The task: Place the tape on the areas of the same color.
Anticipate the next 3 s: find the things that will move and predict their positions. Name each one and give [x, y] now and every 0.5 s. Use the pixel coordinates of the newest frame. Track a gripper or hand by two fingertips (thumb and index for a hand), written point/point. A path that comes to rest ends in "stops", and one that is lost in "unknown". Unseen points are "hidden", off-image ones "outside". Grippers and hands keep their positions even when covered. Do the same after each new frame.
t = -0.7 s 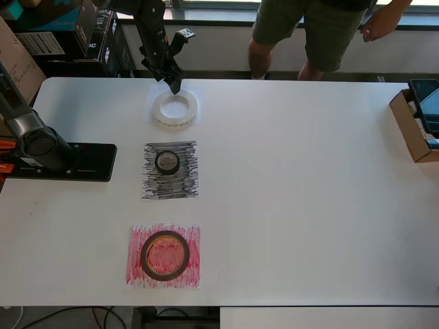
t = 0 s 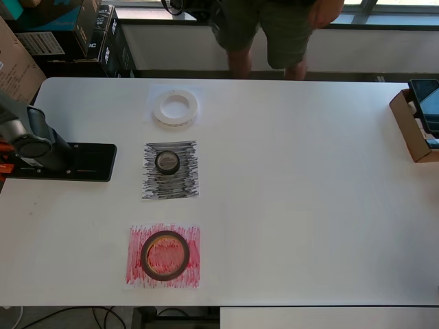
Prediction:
human hand: [309, 23]/[313, 29] [270, 3]/[274, 8] [284, 2]/[287, 7] [336, 18]/[339, 26] [344, 25]/[349, 32] [309, 18]/[313, 26] [279, 13]/[283, 21]
robot's right gripper: [205, 20]/[219, 27] outside [154, 6]/outside [119, 88]/[113, 90] [121, 108]/[120, 110] stops

